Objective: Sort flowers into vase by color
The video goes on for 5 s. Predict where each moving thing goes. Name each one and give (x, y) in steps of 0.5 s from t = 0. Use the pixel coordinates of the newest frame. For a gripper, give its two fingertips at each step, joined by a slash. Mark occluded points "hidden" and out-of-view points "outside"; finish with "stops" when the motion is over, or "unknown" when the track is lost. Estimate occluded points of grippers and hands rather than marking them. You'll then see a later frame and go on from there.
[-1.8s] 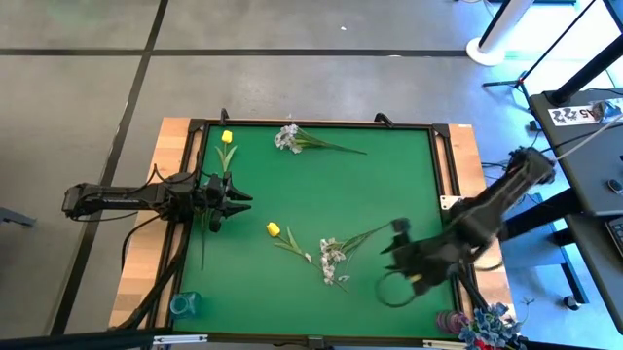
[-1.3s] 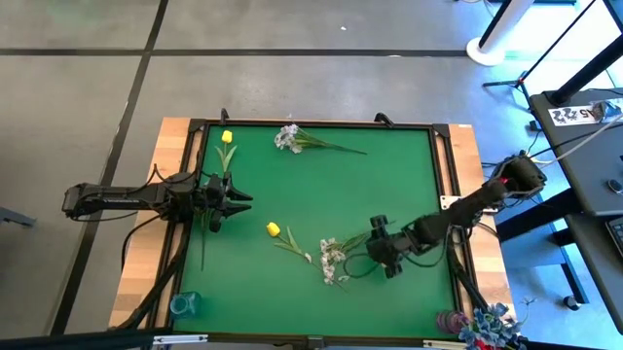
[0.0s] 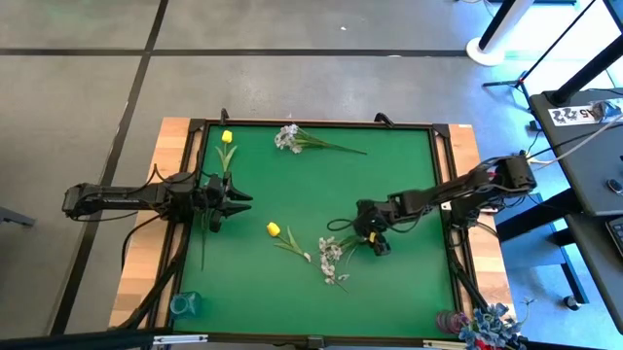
white flower bunch: (345, 251) (328, 232) (296, 184) (294, 160) (295, 179) stops
robot's left gripper: (252, 200)/(250, 207) (252, 200)/(250, 207) (252, 200)/(250, 207) (252, 200)/(250, 207) (251, 197)/(249, 204) (238, 179)/(235, 188) (243, 182)/(239, 190) (256, 180)/(257, 182) (212, 194)/(215, 195) (207, 198)/(214, 200) (204, 204)/(210, 208)
robot's right gripper: (361, 244)/(356, 230) (350, 235)/(350, 232) (306, 183)/(307, 183) (306, 170)/(306, 169) (314, 185)/(317, 175) (325, 233)/(327, 222) (325, 242)/(328, 231) (324, 246)/(327, 235) (325, 250)/(328, 239) stops

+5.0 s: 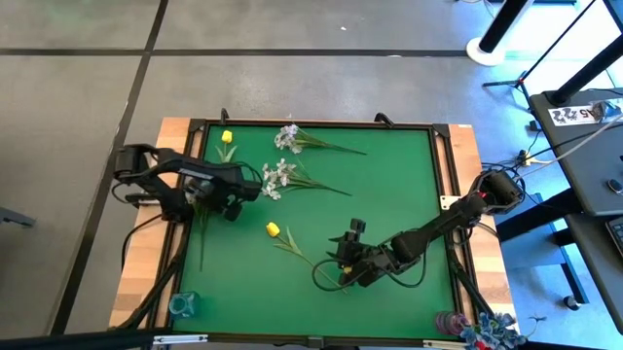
blue flower bunch: (204, 216) (224, 204) (252, 209) (292, 242) (314, 261) (315, 266) (312, 266) (362, 294) (410, 290) (444, 271) (471, 276)
robot's left gripper: (204, 204)/(210, 208) (212, 199)/(212, 199) (278, 207)/(278, 207) (313, 255)/(313, 256) (318, 262)/(318, 263) (313, 268)/(313, 269) (314, 266)/(314, 267) (283, 292)/(279, 302) (287, 304)/(283, 312) (318, 316)/(315, 324) (320, 324)/(317, 332)
robot's right gripper: (327, 252)/(330, 241) (338, 256)/(341, 244) (340, 261)/(343, 249) (328, 259)/(332, 247) (318, 273)/(320, 260) (315, 284)/(315, 267) (310, 271)/(310, 266) (347, 292)/(346, 291) (405, 312)/(405, 312) (435, 275)/(435, 274) (467, 290)/(466, 290)

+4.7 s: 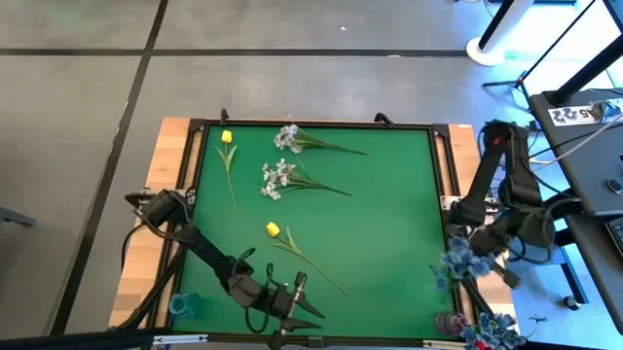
blue flower bunch: (461, 265) (477, 284) (472, 298) (467, 310) (465, 310) (463, 310) (463, 310) (463, 310) (462, 313) stops
yellow tulip: (296, 251) (296, 251) (296, 251) (296, 251) (296, 251) (296, 251) (296, 251) (296, 251) (293, 236) (290, 222) (289, 217)
robot's left gripper: (323, 319)/(320, 328) (321, 324)/(318, 332) (321, 322)/(319, 330) (329, 310)/(326, 318) (331, 294)/(329, 301) (321, 292)/(320, 299) (297, 266)/(300, 271) (284, 246)/(289, 248) (278, 212)/(283, 213) (277, 204)/(282, 204) (281, 197)/(286, 196)
robot's right gripper: (453, 282)/(453, 282) (476, 295)/(475, 294) (476, 305)/(475, 304) (465, 320)/(460, 315) (469, 318)/(455, 304) (475, 301)/(467, 291) (454, 257)/(451, 249) (440, 247)/(437, 238) (441, 264)/(436, 253) (411, 268)/(408, 257) (399, 278)/(394, 259)

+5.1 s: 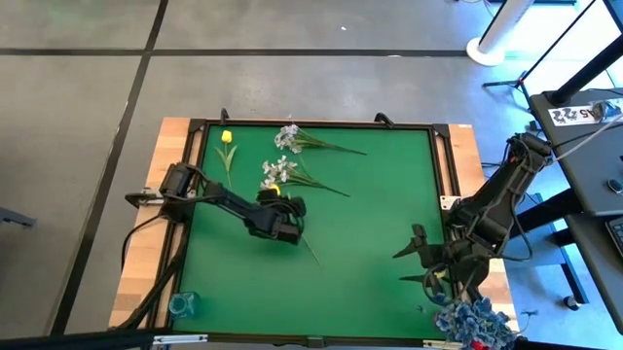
yellow tulip: (289, 217) (281, 227) (282, 227) (275, 213) (263, 232) (239, 272) (265, 260) (221, 269) (183, 282) (183, 290) (183, 296)
robot's left gripper: (281, 198)/(286, 197) (263, 214)/(269, 214) (269, 206)/(274, 205) (274, 195)/(274, 195) (273, 206)/(273, 206) (241, 284)/(241, 284) (269, 264)/(269, 265) (208, 263)/(208, 263) (185, 280)/(185, 280) (189, 290)/(189, 291) (184, 295)/(184, 296)
robot's right gripper: (399, 279)/(394, 259) (401, 281)/(395, 260) (401, 281)/(395, 261) (400, 279)/(395, 259) (399, 277)/(394, 257) (391, 273)/(388, 251) (374, 251)/(373, 229) (367, 248)/(366, 226) (366, 238)/(368, 217) stops

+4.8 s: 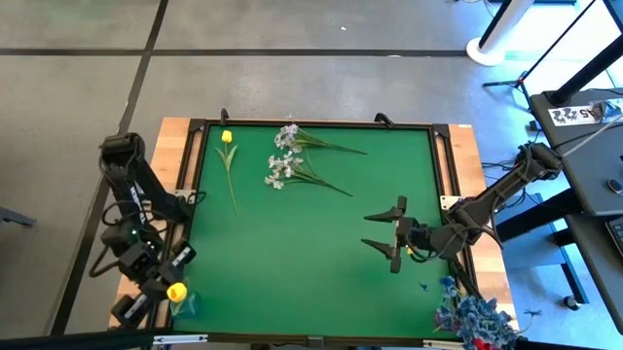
yellow tulip: (179, 296) (188, 296) (173, 286) (162, 282) (165, 295) (175, 284) (180, 277) (176, 279) (174, 280) (173, 281) (168, 283)
robot's left gripper: (179, 294)/(179, 294) (192, 296)/(192, 297) (182, 269)/(178, 281) (163, 264)/(155, 277) (168, 287)/(160, 299) (197, 296)/(191, 306) (202, 280)/(196, 289) (187, 292)/(181, 298) (188, 283)/(181, 288) (173, 284)/(166, 287) (173, 288)/(165, 293)
robot's right gripper: (361, 240)/(364, 219) (361, 240)/(364, 219) (361, 240)/(364, 219) (361, 242)/(364, 221) (361, 242)/(364, 222) (361, 242)/(364, 222) (362, 244)/(364, 223) (362, 238)/(366, 218) (349, 214)/(354, 193) (337, 219)/(339, 197) (324, 220)/(327, 200)

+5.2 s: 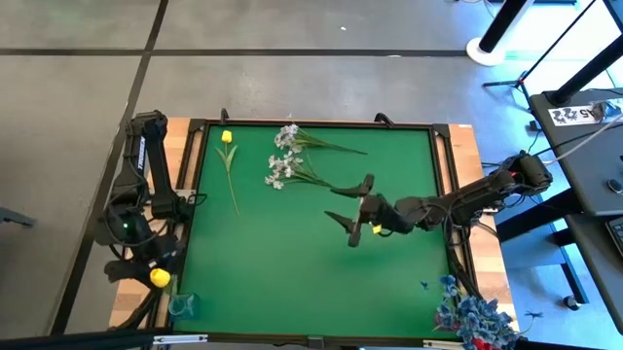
white flower bunch: (299, 173) (299, 173) (299, 173) (299, 173) (299, 173) (297, 177) (288, 149) (274, 172) (272, 179) (268, 180) (260, 178)
robot's left gripper: (169, 289)/(160, 295) (156, 278)/(146, 283) (153, 273)/(143, 278) (194, 217)/(190, 224) (218, 197)/(220, 203) (241, 201)/(243, 207) (251, 191)/(253, 198) (277, 181)/(278, 191) (286, 177)/(286, 191) (291, 180)/(290, 193) (294, 184)/(294, 196)
robot's right gripper: (325, 211)/(330, 191) (325, 209)/(331, 190) (325, 211)/(330, 192) (316, 215)/(322, 196) (326, 190)/(334, 177) (326, 191)/(328, 186) (321, 165)/(321, 165) (315, 181)/(315, 180) (310, 188)/(310, 187) (295, 190)/(295, 189) (295, 187)/(296, 186)

